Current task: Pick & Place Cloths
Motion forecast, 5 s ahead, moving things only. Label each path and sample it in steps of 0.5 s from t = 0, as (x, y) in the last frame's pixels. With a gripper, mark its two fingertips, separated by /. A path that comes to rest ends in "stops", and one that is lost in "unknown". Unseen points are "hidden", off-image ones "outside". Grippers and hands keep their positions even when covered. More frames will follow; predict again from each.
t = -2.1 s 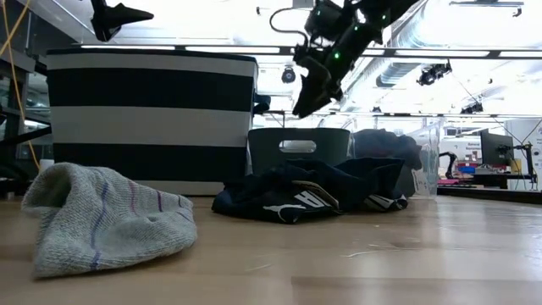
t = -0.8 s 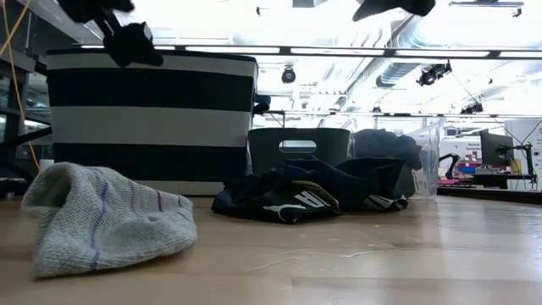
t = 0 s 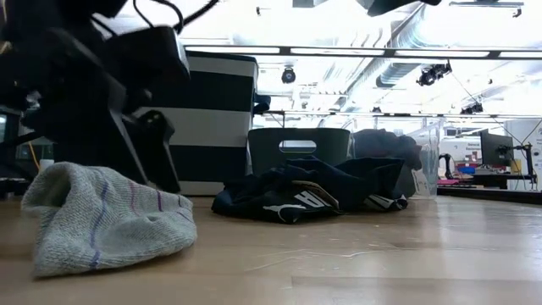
gray striped sock: (107, 220) (130, 216) (114, 208) (219, 93) (278, 21) (290, 4) (291, 4) (292, 3) (302, 23) (312, 43) (314, 71)
robot's left gripper: (177, 174)/(145, 164) (173, 197)/(163, 197) (175, 162)/(174, 162) (230, 13)/(230, 13) outside outside outside outside outside outside outside
robot's right gripper: outside/(370, 16) outside/(379, 13) outside/(368, 1) outside outside outside outside outside (267, 2)/(267, 2) (290, 41)/(290, 41) (319, 70)/(319, 70)

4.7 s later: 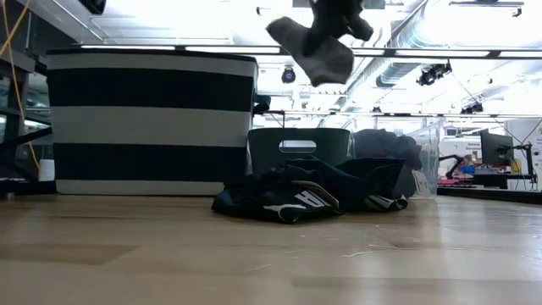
gray striped sock: (316, 51) (314, 85) (310, 116) (303, 127) (303, 131) hidden hidden hidden hidden hidden hidden
robot's left gripper: outside outside (111, 13)/outside (110, 47)/outside (109, 48)/outside (113, 54)/(73, 12) (115, 52)/(78, 10) stops
robot's right gripper: (307, 52)/(307, 52) (320, 78)/(320, 78) (308, 122)/(308, 122) (303, 130)/(303, 130) (300, 130)/(305, 131) (306, 101)/(322, 111) (313, 63)/(330, 77) (312, 48)/(328, 66) (295, 111)/(314, 124) (296, 199)/(329, 197) (317, 216)/(327, 216)

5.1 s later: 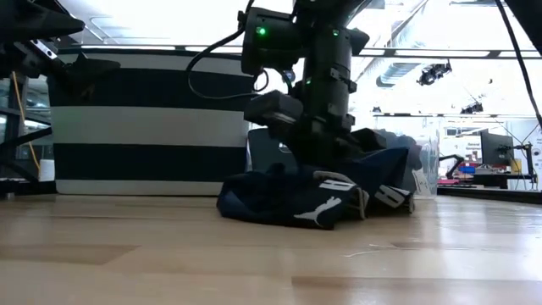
navy Puma underwear: (316, 192) (351, 125) (372, 94) (386, 91) (387, 126) (385, 142) (384, 149) (384, 157) stops
robot's right gripper: (323, 214)/(326, 214) (342, 102)/(344, 103) (376, 51)/(377, 52) (384, 75)/(384, 74) (384, 117)/(384, 117) (377, 142)/(377, 142) (379, 158)/(379, 159) (383, 177)/(383, 177) (382, 171)/(383, 172) (377, 138)/(381, 139) (363, 63)/(365, 88)

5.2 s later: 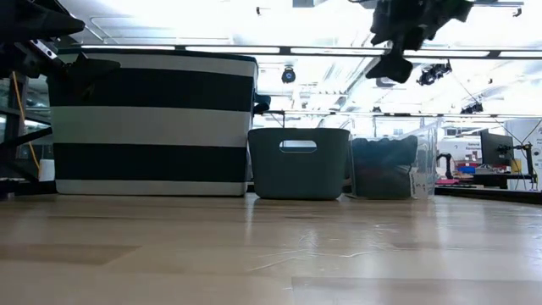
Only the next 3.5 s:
robot's right gripper: (370, 43)/(366, 75) (376, 11)/(361, 57) (407, 18)/(385, 65) (419, 15)/(394, 63) (429, 19)/(401, 68) (438, 47)/(410, 94) (433, 49)/(409, 96) (433, 49)/(409, 95)

